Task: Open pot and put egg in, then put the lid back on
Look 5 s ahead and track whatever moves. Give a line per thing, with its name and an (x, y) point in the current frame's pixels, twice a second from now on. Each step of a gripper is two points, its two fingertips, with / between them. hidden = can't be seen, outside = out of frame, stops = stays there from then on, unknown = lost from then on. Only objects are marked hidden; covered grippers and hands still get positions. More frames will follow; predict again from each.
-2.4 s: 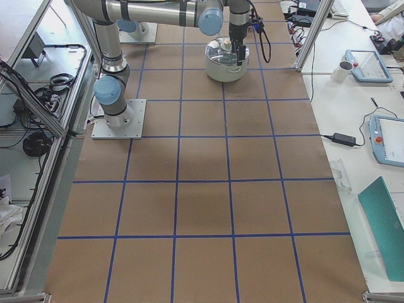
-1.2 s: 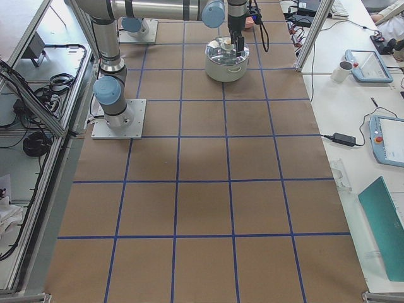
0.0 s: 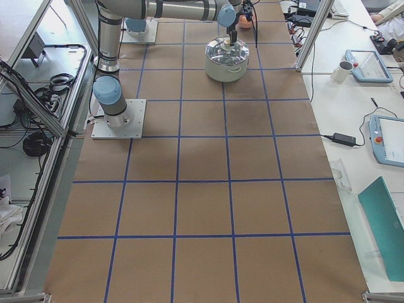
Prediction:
glass pot lid: (227, 51) (227, 51) (227, 51) (227, 51) (227, 51) (228, 52) (231, 55) (234, 58) (234, 69) (233, 79) (232, 81)
robot's left gripper: (247, 8)/(250, 16) (246, 12)/(249, 20) (245, 14)/(248, 22) (244, 17)/(248, 24) (244, 18)/(247, 25) (245, 18)/(247, 23) (243, 7)/(245, 12) (244, 7)/(246, 13) (236, 28)/(239, 33) (226, 48)/(229, 54) (224, 54)/(226, 61)
robot's right gripper: (229, 34)/(232, 45) (228, 38)/(231, 49) (226, 39)/(229, 50) (226, 39)/(229, 50) (226, 40)/(228, 50) (226, 41)/(228, 47) (228, 34)/(230, 40) (232, 43)/(234, 50) (232, 60)/(234, 68) (232, 68)/(234, 76) (231, 70)/(234, 78)

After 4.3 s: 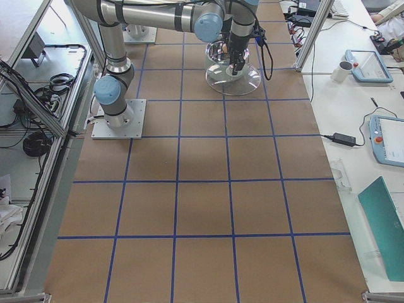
glass pot lid: (233, 78) (232, 81) (232, 81) (232, 82) (232, 82) (231, 76) (229, 64) (228, 52) (227, 45) stops
robot's left gripper: (228, 43)/(231, 49) (224, 52)/(227, 59) (224, 55)/(226, 62) (224, 55)/(227, 62) (225, 50)/(228, 59) (223, 30)/(227, 40) (209, 1)/(213, 11) outside outside outside outside
robot's right gripper: (231, 66)/(234, 74) (231, 70)/(234, 78) (231, 70)/(234, 78) (231, 70)/(234, 78) (231, 71)/(233, 79) (230, 70)/(233, 78) (229, 55)/(232, 62) (227, 40)/(230, 47) (224, 34)/(227, 40) (224, 35)/(227, 41) (226, 37)/(229, 43)

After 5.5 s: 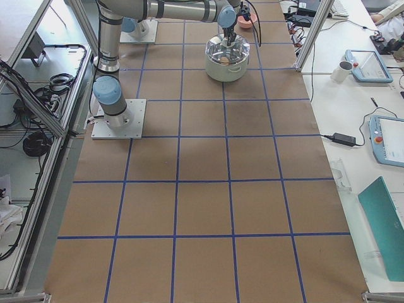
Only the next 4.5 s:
robot's right gripper: (226, 39)/(229, 45) (225, 41)/(228, 47) (225, 42)/(228, 48) (225, 42)/(228, 48) (224, 38)/(230, 49) (223, 36)/(230, 47) (227, 37)/(232, 48) (232, 41)/(235, 54) (232, 44)/(233, 57) (230, 44)/(231, 58)

